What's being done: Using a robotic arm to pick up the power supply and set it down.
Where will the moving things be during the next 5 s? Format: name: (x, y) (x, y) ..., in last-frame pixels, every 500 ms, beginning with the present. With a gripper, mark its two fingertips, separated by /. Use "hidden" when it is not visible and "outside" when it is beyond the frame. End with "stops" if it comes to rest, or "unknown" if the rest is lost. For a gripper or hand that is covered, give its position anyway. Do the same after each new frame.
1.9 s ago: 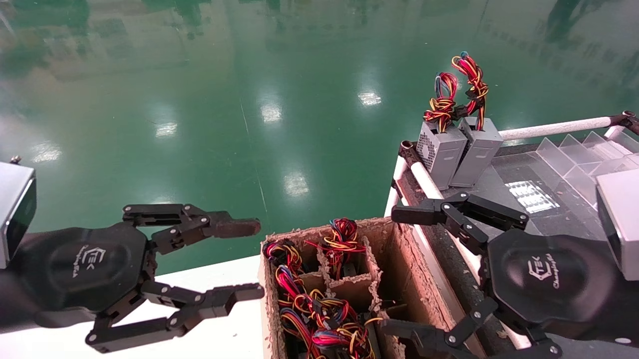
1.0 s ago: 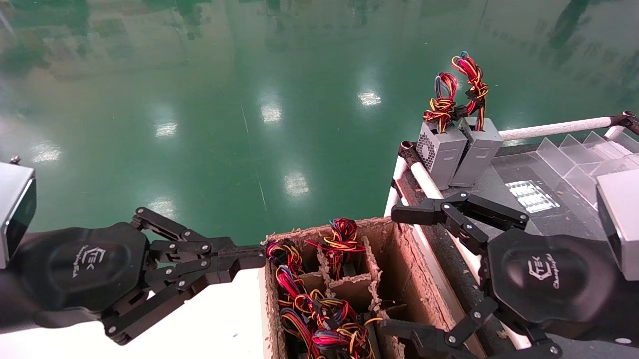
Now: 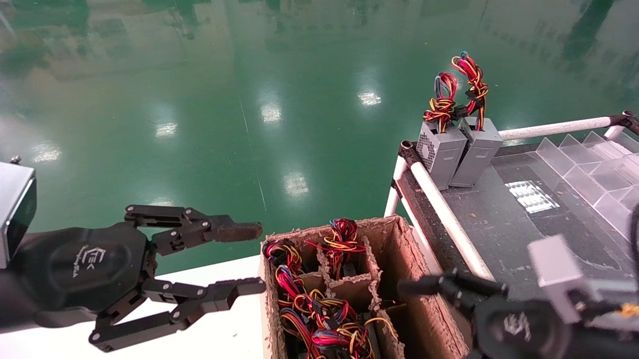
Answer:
grey power supply with bundled cables: hidden hidden hidden hidden hidden hidden (393, 347) (435, 290) (530, 243) (591, 214) (587, 204)
robot's left gripper: (263, 276)/(263, 240) (254, 301)/(255, 222) (244, 318)/(247, 212) stops
robot's right gripper: outside/(397, 303) outside outside outside outside outside (397, 330)/(398, 323) (464, 220)/(465, 212) (596, 129)/(600, 122) outside outside

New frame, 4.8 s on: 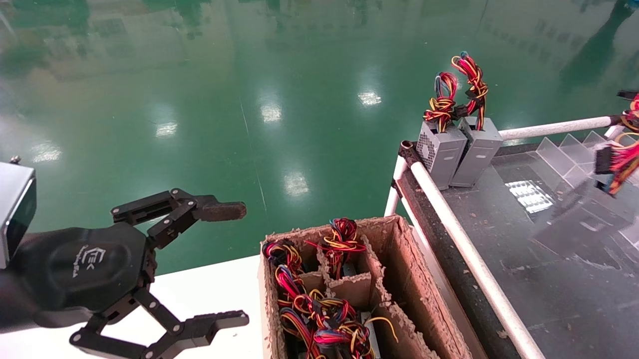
grey power supply with bundled cables: (589, 207) (583, 201) (576, 195) (566, 176) (538, 162) (541, 158) (533, 155) (512, 145) (502, 137) (495, 133) (496, 133)
robot's right gripper: outside outside (633, 124)/(638, 121) (609, 105)/(614, 101) (583, 94)/(587, 91) (572, 90)/(576, 87) (547, 85)/(551, 82) (525, 76)/(528, 73) (505, 72)/(508, 69) (485, 66)/(489, 63) (495, 71)/(498, 68)

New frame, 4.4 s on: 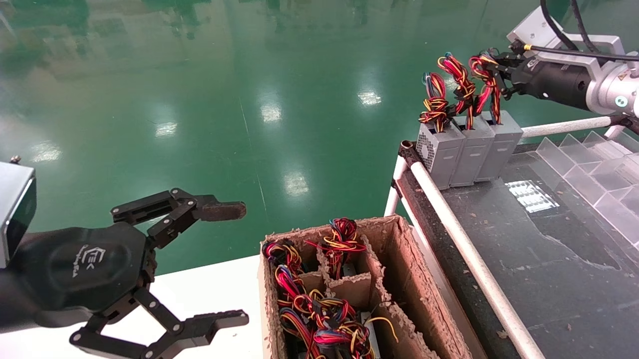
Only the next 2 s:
robot's right gripper: (487, 67)/(490, 64) (493, 71)/(496, 68) (499, 68)/(505, 63) (505, 42)/(524, 27) outside

